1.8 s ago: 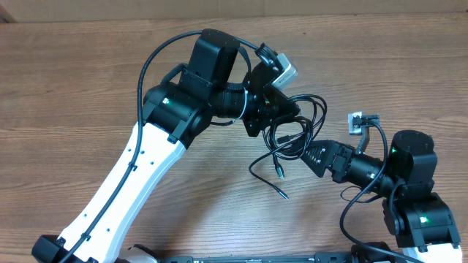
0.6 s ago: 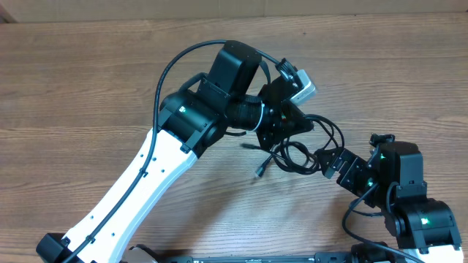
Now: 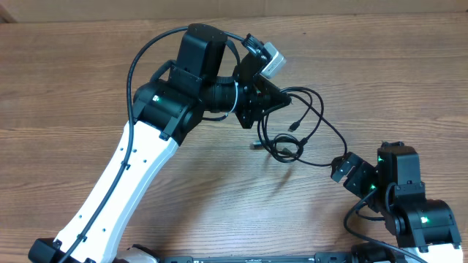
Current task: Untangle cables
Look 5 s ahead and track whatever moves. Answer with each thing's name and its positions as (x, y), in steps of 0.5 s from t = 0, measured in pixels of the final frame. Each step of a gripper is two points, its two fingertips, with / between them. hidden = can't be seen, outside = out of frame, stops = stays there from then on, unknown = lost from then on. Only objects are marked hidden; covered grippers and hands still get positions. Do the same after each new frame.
black cable: (300, 131) (306, 133) (273, 139) (252, 136) (281, 94) (292, 67) (295, 66) (294, 73) (278, 88) (260, 126) (259, 134)
black cable: (287, 127) (292, 130) (266, 137) (251, 134) (281, 94) (292, 67) (294, 68) (293, 75) (283, 89) (277, 120) (278, 128)
robot's left gripper: (288, 100)/(289, 100) (285, 103)/(285, 103) (251, 117)/(251, 117) (244, 110)/(244, 110) (282, 58)/(282, 58) (293, 25)/(293, 25) outside outside (261, 34)/(282, 20) (212, 99)/(247, 95) (193, 105)/(231, 117)
robot's right gripper: (336, 163)/(367, 185) (351, 157)/(376, 187) (365, 137)/(387, 169) (333, 143)/(361, 167) (298, 148)/(324, 163) (294, 127)/(308, 153) (302, 96)/(296, 133) (300, 109)/(299, 110) (301, 116)/(301, 116) (305, 126)/(305, 126) (308, 131)/(308, 131)

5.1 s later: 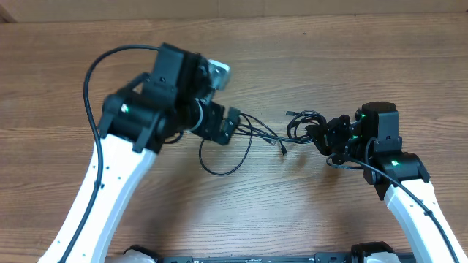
black cable: (259, 134) (261, 132) (263, 131) (260, 133) (257, 135) (256, 140) (255, 145) (253, 145) (240, 149) stops
black cable: (278, 128) (279, 123) (278, 121) (270, 125) (262, 129) (258, 135) (258, 137) (256, 137) (244, 140) stops
robot's left gripper: (200, 106)/(237, 123) (230, 107)/(263, 138) (233, 104)/(266, 136) (251, 107)/(281, 141) (244, 103)/(283, 125) (240, 105)/(281, 117) (262, 104)/(273, 107) (271, 109)/(272, 109) (249, 116)/(249, 116) (249, 114)/(249, 114) (255, 111)/(255, 111)
robot's right gripper: (308, 131)/(308, 131) (301, 128)/(301, 128) (295, 110)/(295, 110) (288, 103)/(288, 103) (286, 106)/(286, 106) (284, 108)/(284, 108) (284, 111)/(284, 111) (282, 115)/(283, 112) (282, 116)/(284, 111) (282, 117)/(283, 113) (280, 118)/(281, 114)

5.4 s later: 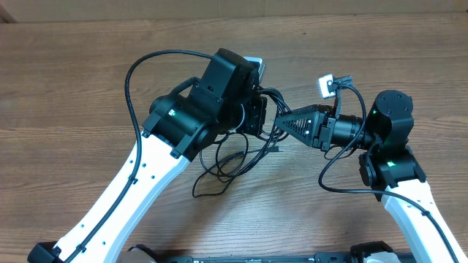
black cable: (243, 148) (243, 149) (238, 153) (237, 151) (237, 150) (235, 149) stops
black cable: (247, 139) (247, 139) (244, 140) (244, 139) (244, 138) (240, 138) (239, 138) stops
robot's left gripper: (260, 111)/(260, 111) (260, 111)/(260, 111) (252, 116)/(252, 116) (253, 113)/(253, 113) (253, 113)/(253, 113) (245, 111)/(245, 111) (242, 112)/(242, 112) (242, 109)/(242, 109) (235, 108)/(235, 108) (236, 107)/(237, 107) (248, 111)/(248, 111)
robot's right gripper: (276, 121)/(277, 118) (275, 122)/(277, 117) (277, 110)/(282, 106) (270, 117)/(273, 112) (270, 116)/(270, 116) (269, 118)/(270, 116) (268, 119)/(270, 116) (261, 125)/(263, 122) (263, 124)/(264, 121) (262, 127)/(263, 123) (262, 127)/(262, 126)

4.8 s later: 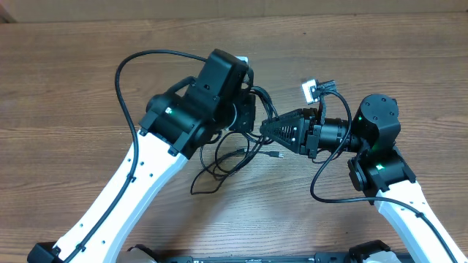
black cable: (235, 147) (230, 145) (230, 134) (232, 143) (234, 152) (235, 155) stops
black cable: (239, 137) (232, 137) (224, 140) (229, 141) (234, 142) stops
robot's left gripper: (244, 109)/(245, 109) (226, 112)/(226, 112) (205, 108)/(205, 108) (211, 106)/(211, 106) (236, 116)/(236, 116) (249, 119)/(249, 119) (246, 122)/(246, 122) (248, 120)/(248, 120) (251, 116)/(251, 116) (246, 119)/(246, 119) (243, 115)/(243, 115)
robot's right gripper: (262, 128)/(263, 125) (262, 126)/(262, 126) (266, 124)/(269, 120) (265, 123)/(272, 115) (266, 120)/(271, 108) (265, 122)/(271, 110) stops

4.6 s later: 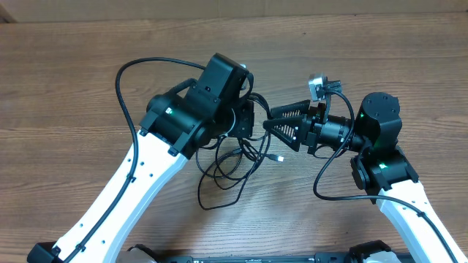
black cable: (237, 156) (236, 155) (234, 154) (236, 157) (236, 160) (235, 157) (230, 146) (215, 114) (200, 73) (209, 120) (209, 119)
black cable: (237, 143) (237, 143) (236, 142) (238, 143) (237, 144) (233, 143) (223, 139) (208, 110) (189, 73) (187, 113) (186, 112)
robot's left gripper: (243, 119)/(243, 119) (244, 116)/(244, 116) (246, 116)/(246, 116) (250, 118)/(251, 118) (255, 120)/(255, 120) (236, 118)/(236, 118) (200, 115)/(200, 115) (215, 105)/(215, 105) (162, 21)/(162, 21) (151, 90)/(179, 87) (149, 104)/(189, 98)
robot's right gripper: (265, 123)/(271, 112) (265, 123)/(272, 111) (263, 125)/(269, 112) (260, 128)/(267, 113) (260, 127)/(265, 119) (264, 122)/(264, 122) (265, 124)/(271, 119) (263, 127)/(275, 121) (265, 132)/(281, 129) (265, 132)/(282, 128) (266, 132)/(286, 130)

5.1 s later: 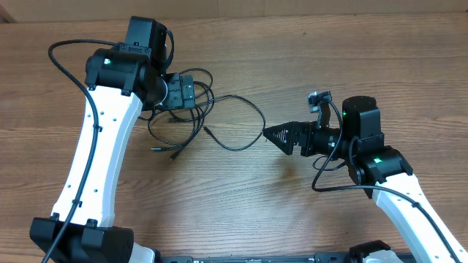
robot's left gripper: (148, 105)/(189, 99) (151, 106)/(192, 100) (151, 109)/(191, 103) (153, 117)/(192, 112) (167, 127)/(201, 113) (165, 128)/(190, 104) (168, 127)/(184, 105) (186, 123)/(186, 123) (169, 112)/(192, 85) (162, 109)/(184, 83) (173, 113)/(183, 101)

